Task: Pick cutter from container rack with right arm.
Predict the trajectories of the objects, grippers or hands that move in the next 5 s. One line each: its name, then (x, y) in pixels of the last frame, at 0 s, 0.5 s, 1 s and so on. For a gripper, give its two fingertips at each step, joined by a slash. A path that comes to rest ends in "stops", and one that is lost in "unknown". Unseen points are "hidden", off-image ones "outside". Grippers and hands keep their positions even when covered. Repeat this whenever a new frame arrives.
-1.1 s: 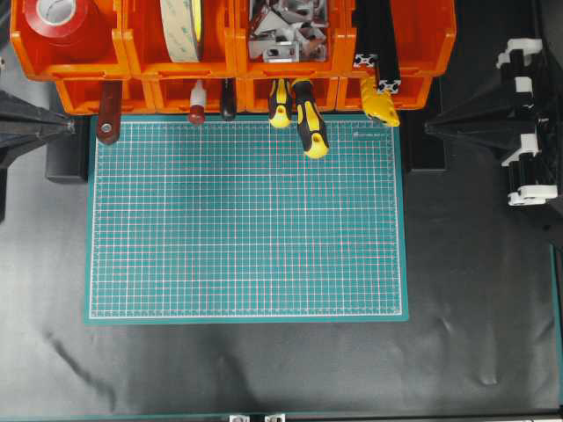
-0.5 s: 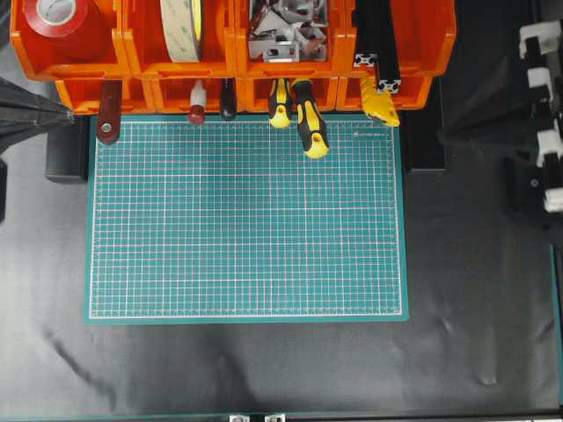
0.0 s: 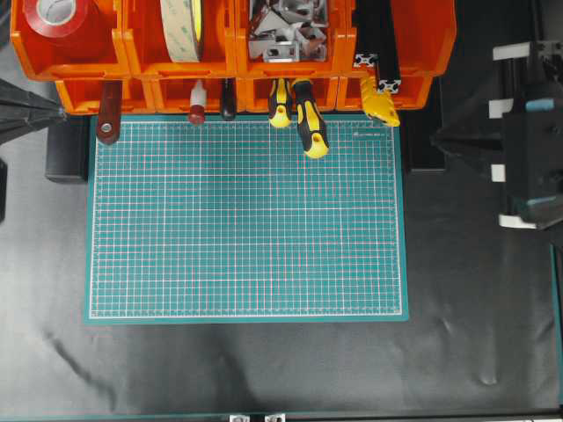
yellow utility cutter: (370, 87) (370, 87) (370, 87) (370, 87) (370, 87) (370, 87) (370, 87) (371, 104) (371, 220) (295, 253) (237, 239)
robot's left gripper: (52, 118)/(52, 126) (45, 115)/(44, 124) (46, 116)/(45, 125) (46, 116)/(46, 125) (46, 116)/(45, 125) (45, 116)/(45, 125) (39, 115)/(38, 124) (25, 108)/(24, 117) (20, 110)/(19, 119) outside outside
robot's right gripper: (438, 171)/(437, 160) (429, 189)/(429, 180) (403, 207)/(406, 164) (381, 187)/(385, 131) (376, 169)/(381, 116) (370, 171)/(376, 127) (370, 164)/(374, 135) (367, 180)/(373, 151) (372, 313)/(373, 280) (290, 357)/(278, 334) (253, 301)/(239, 282)

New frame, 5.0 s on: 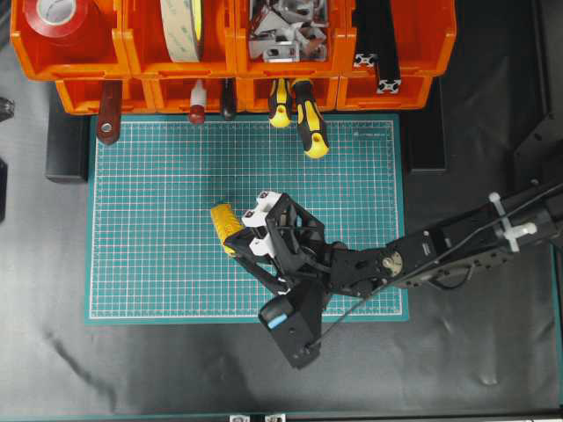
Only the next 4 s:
yellow utility cutter: (237, 239) (243, 235) (251, 236) (262, 232) stops
robot's left gripper: outside outside outside outside outside (14, 144)/(13, 152) (25, 149)/(23, 157) (23, 147)/(21, 155) (10, 142)/(9, 151)
robot's right gripper: (253, 301)/(239, 283) (261, 295)/(247, 276) (284, 312)/(256, 275) (302, 322)/(280, 268) (349, 311)/(337, 248) (422, 267)/(410, 197) (458, 239)/(446, 166) (490, 220)/(475, 149) (502, 215)/(486, 145)

